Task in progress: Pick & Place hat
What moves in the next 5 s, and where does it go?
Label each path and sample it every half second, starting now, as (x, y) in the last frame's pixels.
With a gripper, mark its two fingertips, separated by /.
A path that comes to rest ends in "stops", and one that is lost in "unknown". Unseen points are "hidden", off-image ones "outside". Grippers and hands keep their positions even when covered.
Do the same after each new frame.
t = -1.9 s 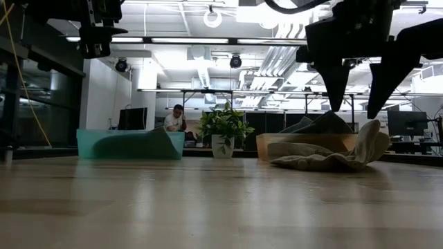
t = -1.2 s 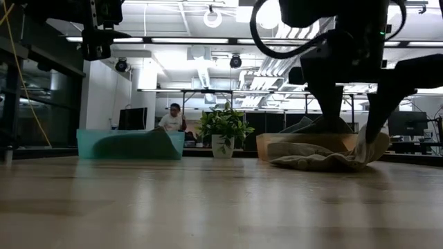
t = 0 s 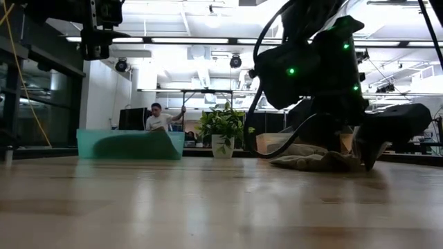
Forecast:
beige cap: (332, 152) (332, 153) (340, 146) (349, 140) hidden hidden hidden hidden hidden hidden hidden
robot's left gripper: (127, 32)/outside (129, 35)/(129, 3) (129, 36)/(130, 4) (131, 38)/(133, 7) (132, 40)/(135, 10) (137, 31)/(139, 1) (150, 11)/outside (164, 4)/outside (167, 8)/outside outside outside
robot's right gripper: (369, 169)/(339, 161) (362, 169)/(353, 166) (358, 169)/(358, 169) (358, 144)/(357, 144) (308, 90)/(308, 90) (243, 16)/(243, 16) outside outside outside outside outside

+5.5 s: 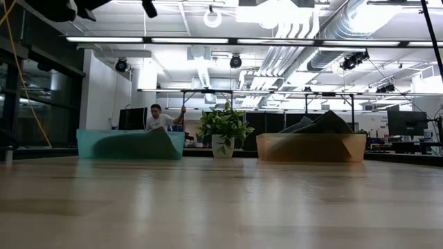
beige cap: hidden hidden hidden hidden hidden hidden hidden (215, 1) (197, 2) (176, 31) (163, 53)
robot's left gripper: outside outside outside outside outside outside outside outside outside (161, 23)/(161, 23) (145, 55)/(145, 55)

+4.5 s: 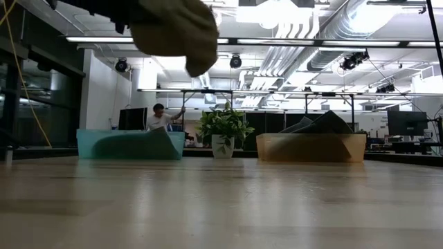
beige cap: (176, 31) (163, 53) (157, 82) (153, 106) (153, 112) (148, 120) (144, 124) (145, 124) (145, 124) (144, 126) (141, 128)
robot's left gripper: (161, 23)/(161, 23) (145, 55)/(145, 55) (134, 71)/(134, 71) (130, 95)/(130, 95) (132, 101)/(132, 101) (127, 122)/(127, 122) (120, 129)/(120, 129) (124, 128)/(124, 129) (132, 122)/(127, 131) (133, 119)/(127, 131) (133, 119)/(128, 130)

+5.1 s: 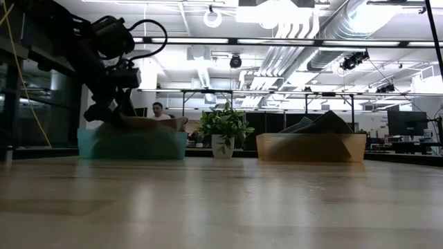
robot's left gripper: (135, 118)/(130, 130) (138, 108)/(137, 118) (136, 83)/(146, 80) (129, 53)/(139, 33) (95, 20)/outside (83, 23)/outside (80, 31)/(85, 3) stops
robot's right gripper: outside outside outside (193, 15)/(203, 22) (192, 44)/(200, 52) (183, 72)/(193, 80) (178, 103)/(189, 109) (176, 107)/(187, 113) (175, 105)/(181, 109) (177, 87)/(188, 94) (171, 109)/(188, 119)

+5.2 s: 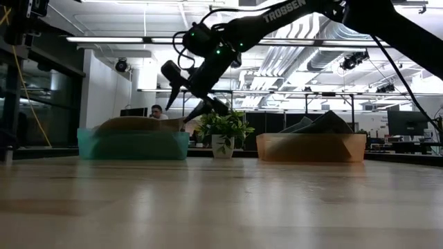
beige cap: (140, 129) (140, 129) (138, 128) (136, 128) (135, 131) (134, 134) (132, 136) (133, 135) stops
robot's left gripper: (76, 33)/(83, 6) (75, 35)/(82, 8) (75, 35)/(82, 8) (75, 35)/(82, 8) (75, 35)/(82, 8) (75, 35)/(82, 8) (75, 36)/(83, 9) (75, 36)/(83, 9) (75, 37)/(83, 10) (87, 49)/(98, 25) (132, 69)/(146, 53)
robot's right gripper: (166, 108)/(182, 120) (171, 111)/(184, 119) (175, 113)/(176, 114) (166, 107)/(166, 107) (166, 109)/(166, 109) (162, 123)/(162, 123) (161, 130)/(161, 130) (153, 123)/(160, 128) (152, 105)/(164, 114) (169, 77)/(175, 83) (211, 81)/(211, 81)

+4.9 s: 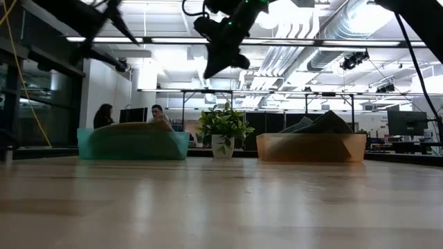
robot's left gripper: (125, 64)/(138, 45) (158, 91)/(173, 78) (181, 97)/(185, 94) (171, 120)/(171, 120) (156, 131)/(156, 131) (146, 145)/(146, 145) (152, 141)/(152, 141) (156, 129)/(156, 129) (173, 98)/(173, 98) (157, 64)/(157, 64) (124, 46)/(124, 46)
robot's right gripper: (202, 76)/(203, 76) (250, 80)/(250, 80) (271, 42)/(271, 42) (272, 41)/(272, 41) (272, 41)/(272, 41) (272, 40)/(272, 40) (272, 41)/(272, 41) (272, 41)/(272, 41) (283, 24)/(283, 24) (315, 32)/(315, 32) (316, 45)/(316, 45)

